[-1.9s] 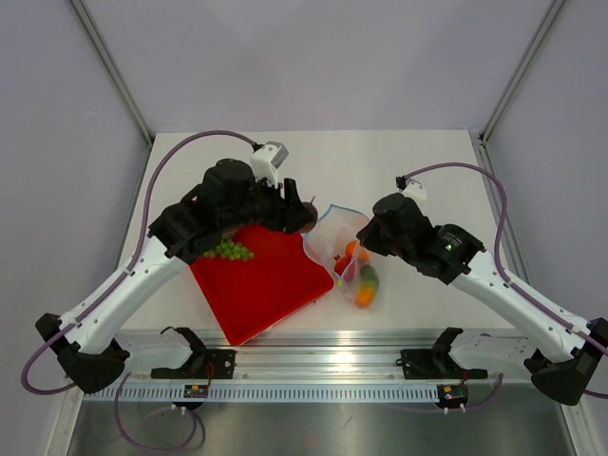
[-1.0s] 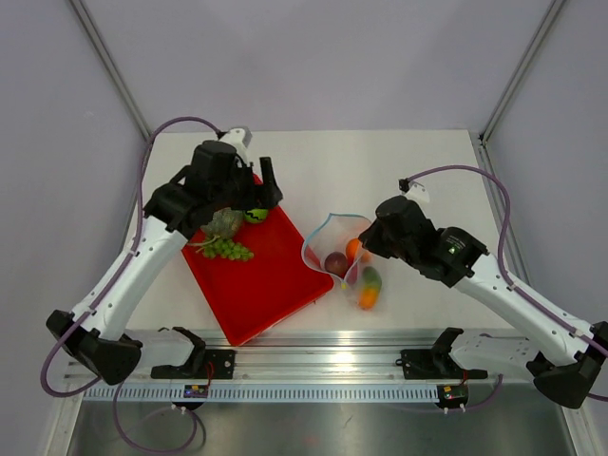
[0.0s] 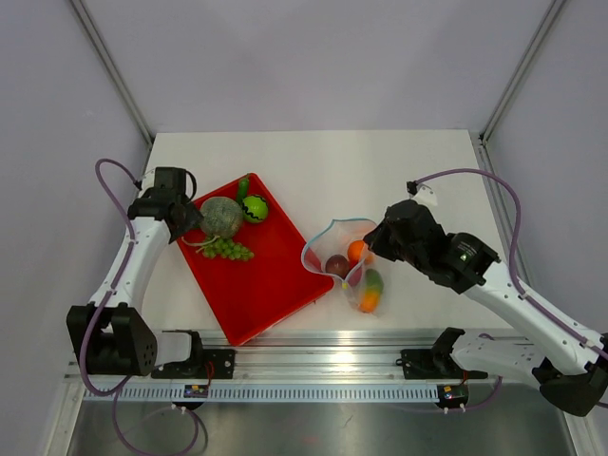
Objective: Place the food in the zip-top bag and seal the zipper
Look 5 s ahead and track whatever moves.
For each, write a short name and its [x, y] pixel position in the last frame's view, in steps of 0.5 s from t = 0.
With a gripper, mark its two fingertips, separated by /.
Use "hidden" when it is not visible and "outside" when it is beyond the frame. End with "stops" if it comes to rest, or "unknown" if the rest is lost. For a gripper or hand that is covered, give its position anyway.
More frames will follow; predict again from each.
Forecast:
clear zip-top bag with blue zipper: [345, 263] [346, 264] [348, 265] [349, 265] [349, 264] [349, 264] [346, 261] [344, 258] [340, 254] [331, 253] [323, 251]
dark red apple: [337, 266] [339, 267] [340, 269] [341, 270] [342, 269] [342, 269] [339, 266] [333, 259] [326, 254] hidden hidden
netted green melon with stem: [220, 218] [220, 218] [220, 218] [222, 220] [232, 234] [250, 239] [261, 228] [276, 228] [300, 237] [305, 239] [306, 239]
orange: [360, 253] [361, 254] [363, 255] [364, 256] [364, 256] [364, 256] [364, 256] [362, 252] [352, 247] [346, 245] [343, 242]
green and orange mango: [371, 291] [372, 292] [373, 293] [374, 294] [375, 294] [375, 294] [373, 293] [365, 290] [354, 284] [351, 282] [350, 278]
small red fruit: [353, 276] [354, 277] [355, 278] [356, 279] [356, 279] [356, 278] [354, 274] [352, 267] [344, 261] [340, 258] [339, 255]
robot's left gripper: [177, 234]/[193, 222] [178, 244]/[192, 234] [185, 240]/[186, 239] [187, 225]/[187, 225] [210, 204]/[210, 204] [225, 199]/[225, 199] [231, 181]/[231, 181] [248, 167]/[249, 167] [290, 183]/[290, 183] [297, 182]/[297, 182] [282, 186]/[282, 186]
robot's right gripper: [367, 238]/[367, 238] [369, 240]/[369, 240] [370, 241]/[370, 241] [370, 241]/[370, 241] [367, 241]/[367, 241] [367, 240]/[367, 240] [360, 237]/[360, 237] [344, 232]/[344, 232] [337, 228]/[337, 228] [333, 227]/[333, 227] [330, 223]/[330, 223]

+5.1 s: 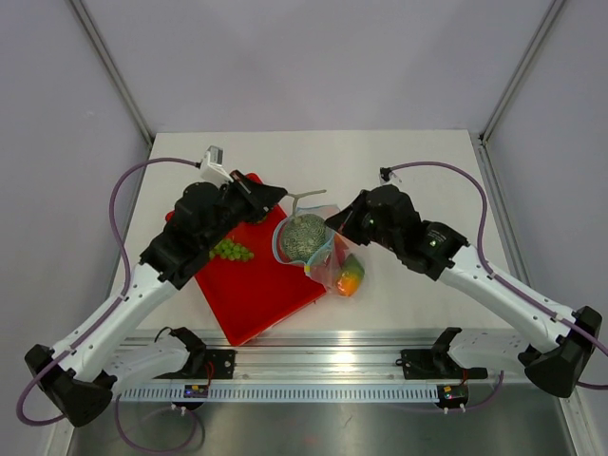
clear zip-top bag with blue zipper: [322, 249] [319, 242] [319, 242] [319, 241] [324, 245] [330, 246] [321, 241] [327, 246] [327, 246] [357, 234] [384, 254]
dark red apple: hidden hidden hidden hidden [315, 232] [321, 233] [316, 225] [318, 229] [322, 231] [353, 221] [390, 242]
netted green melon with stem: [305, 237] [307, 240] [306, 242] [308, 245] [321, 252] [335, 257] [324, 249] [327, 256] [329, 257] [356, 246] [384, 271]
orange: [341, 240] [330, 228] [329, 228] [326, 227] [323, 226] hidden [323, 218] [329, 222] [335, 224] [362, 218] hidden
green and orange mango: [350, 276] [353, 261] [352, 260] [352, 258] [360, 253] [371, 258] [353, 253] [358, 262] [358, 266] [363, 274] [389, 298]
robot's left gripper: [284, 190]/[284, 190] [276, 202]/[276, 202] [274, 210]/[274, 210] [277, 219]/[277, 219] [292, 224]/[292, 224] [307, 227]/[308, 226] [292, 229]/[303, 229] [275, 255]/[296, 254] [286, 258]/[286, 258] [334, 213]/[334, 213] [365, 223]/[365, 223]
robot's right gripper: [328, 221]/[328, 221] [325, 214]/[325, 214] [324, 215]/[324, 215] [321, 213]/[321, 213] [321, 214]/[321, 214] [319, 216]/[319, 216] [325, 212]/[325, 212] [327, 215]/[327, 215] [333, 216]/[333, 216] [386, 215]/[386, 215] [406, 239]/[406, 239]

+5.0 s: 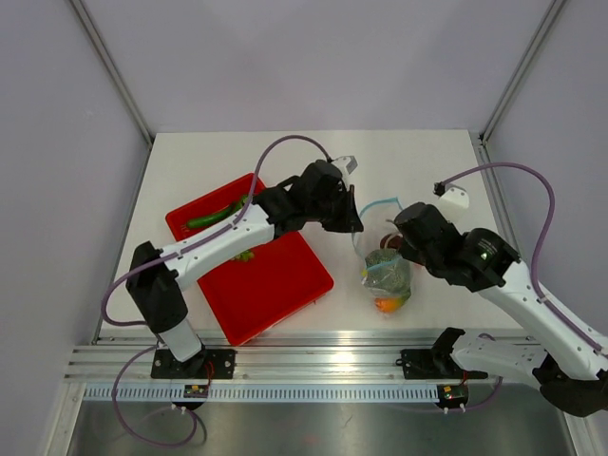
clear zip-top bag with blue zipper: [385, 255] [366, 239] [365, 240] [366, 243] [367, 244] [374, 239] [361, 230] [343, 237] [336, 240] stops
dark red apple: [391, 243] [359, 225] [362, 226] [368, 229] [369, 229] [374, 231] [370, 219] [348, 224] [339, 226] stops
netted green melon with stem: [386, 272] [359, 254] [355, 253] [353, 254] [354, 255] [362, 256] [360, 246] [349, 250] [345, 253] stops
orange: hidden [368, 228] [367, 229] [372, 233] [373, 235] [385, 242] [381, 221] [361, 221] [352, 221] stops
green and orange mango: [391, 299] [340, 264] [334, 258] [332, 255] [332, 255] [343, 265] [363, 266] stops
robot's left gripper: [362, 227]/[362, 227] [366, 223]/[366, 223] [371, 205]/[371, 205] [369, 213]/[369, 213] [369, 213]/[369, 213] [366, 209]/[366, 209] [341, 219]/[341, 219] [308, 212]/[328, 215] [230, 203]/[253, 196] [209, 250]/[235, 232] [211, 256]/[234, 235]
robot's right gripper: [406, 241]/[406, 241] [404, 254]/[404, 254] [408, 228]/[414, 231] [405, 237]/[429, 249] [401, 258]/[421, 269] [402, 257]/[402, 257] [383, 228]/[383, 228] [360, 212]/[360, 212] [351, 212]/[351, 212] [349, 214]/[349, 214] [348, 216]/[348, 216]

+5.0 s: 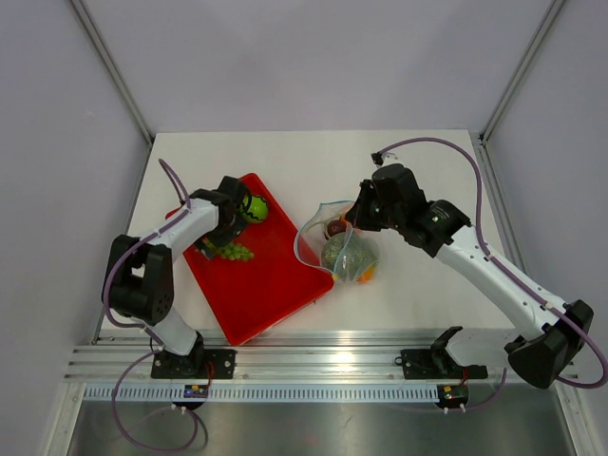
clear zip-top bag with blue zipper: [336, 242] [337, 244] [341, 248] [341, 249] [341, 249] [344, 251] [346, 252] [345, 254] [346, 258] [350, 260] [350, 261]
dark red apple: [336, 229] [337, 231] [339, 235] [340, 236] [340, 236] [340, 237] [341, 238] hidden [346, 243] stops
netted green melon with stem: [346, 256] [347, 256] [350, 259] [351, 261] [351, 261] [351, 262] [353, 263] [355, 266] [357, 269] stops
bunch of green grapes: [226, 250] [226, 250] [229, 248] [237, 233] [271, 209] [307, 234] [320, 254] [331, 258] [330, 258] [328, 250] [327, 254]
orange: [350, 222] [351, 223] [352, 227] [353, 227] [353, 227] [353, 229] [354, 230] [357, 234] [364, 243] [368, 247] [368, 249]
green and orange mango: [366, 267] [367, 268] [369, 271] [371, 272] [371, 272] [371, 273] [373, 274] [375, 275] [379, 279] stops
robot's left gripper: [211, 256]/[234, 235] [217, 254]/[235, 236] [224, 252]/[231, 244] [213, 228]/[220, 222] [267, 204]/[276, 201] [311, 232]/[319, 234] [327, 256]/[332, 260] [338, 245]/[344, 248] [327, 235]/[351, 244] [310, 248]/[324, 263] [284, 252]/[312, 263]
robot's right gripper: [348, 216]/[348, 216] [349, 218]/[349, 218] [352, 222]/[352, 222] [354, 222]/[354, 222] [353, 222]/[353, 222] [355, 224]/[355, 224] [355, 225]/[355, 225] [355, 226]/[355, 226] [353, 229]/[353, 229] [353, 229]/[353, 229] [349, 233]/[349, 233]

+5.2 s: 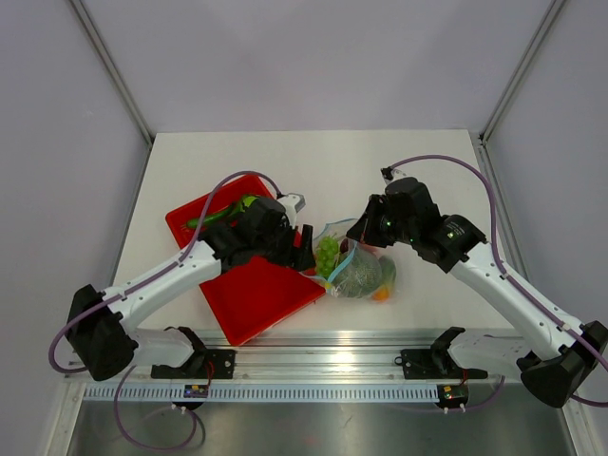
clear zip-top bag with blue zipper: [351, 261] [349, 262] [351, 256] [350, 245] [345, 240] [345, 237] [344, 237] [343, 231] [346, 230] [354, 239] [366, 244]
dark red apple: [347, 247] [347, 248] [350, 242] [353, 236] hidden hidden [346, 225] [346, 222] [346, 219] hidden hidden
netted green melon with stem: [358, 274] [359, 275] [363, 270] [361, 259] [352, 251] [350, 250] [349, 252] [351, 248] [354, 246] [358, 254] [366, 261]
bunch of green grapes: [327, 256] [328, 258] [333, 255] [334, 247] [327, 240] [325, 235] [325, 235] [328, 232] [334, 231] [342, 235] [350, 242]
orange: [368, 250] [368, 250] [368, 251] hidden [364, 226] [363, 225] [362, 225] [359, 222] [357, 224] [358, 233] [361, 239]
green and orange mango: [384, 280] [385, 280] [384, 280] [379, 278] [376, 271] [375, 265] [372, 267] [374, 259] [372, 264] [370, 283] [380, 289]
robot's left gripper: [290, 256]/[314, 263] [307, 255]/[314, 257] [315, 253]/[315, 253] [321, 237]/[321, 237] [311, 224]/[311, 224] [311, 224]/[311, 224] [311, 223]/[311, 223] [311, 224]/[312, 224] [298, 221]/[318, 214] [312, 197]/[327, 211] [346, 234]/[351, 261]
robot's right gripper: [349, 234]/[349, 234] [349, 235]/[349, 235] [346, 231]/[360, 233] [362, 230]/[387, 228] [328, 276]/[350, 259] [320, 275]/[340, 262] [313, 278]/[326, 268] [334, 261]/[334, 261] [349, 256]/[349, 256] [367, 257]/[367, 257] [378, 258]/[378, 258]

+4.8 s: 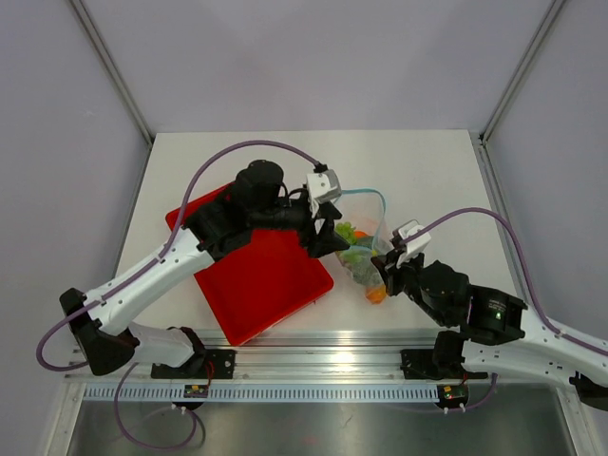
clear zip-top bag with blue zipper: [362, 243] [369, 246] [371, 248] [371, 249] [367, 247] [361, 242] [359, 252] [362, 258] [356, 259] [354, 260] [351, 261]
netted green melon with stem: [363, 259] [373, 262] [378, 264] [376, 265] [372, 258] [366, 247] [364, 259] [368, 266] stops
bunch of green grapes: [347, 239] [353, 247] [357, 252] [356, 252] [354, 253] [353, 255] [342, 256] [343, 261] stops
green and orange mango: [376, 287] [385, 289] [388, 290] [384, 292] hidden hidden [390, 289] [389, 296] [388, 299] [388, 300] [395, 293]
robot's left gripper: [342, 217]/[350, 244] [346, 246]/[349, 264] [348, 251]/[348, 251] [351, 250]/[351, 250] [350, 250]/[350, 250] [335, 243]/[345, 260] [336, 212]/[345, 241] [363, 231]/[360, 257] [379, 237]/[375, 256] [379, 250]/[375, 261] [379, 259]/[379, 259]
robot's right gripper: [373, 257]/[373, 257] [385, 258]/[385, 258] [387, 259]/[399, 254] [382, 263]/[403, 256] [381, 257]/[381, 257] [382, 241]/[382, 241] [370, 246]/[370, 246] [369, 252]/[369, 252] [369, 254]/[369, 254] stops

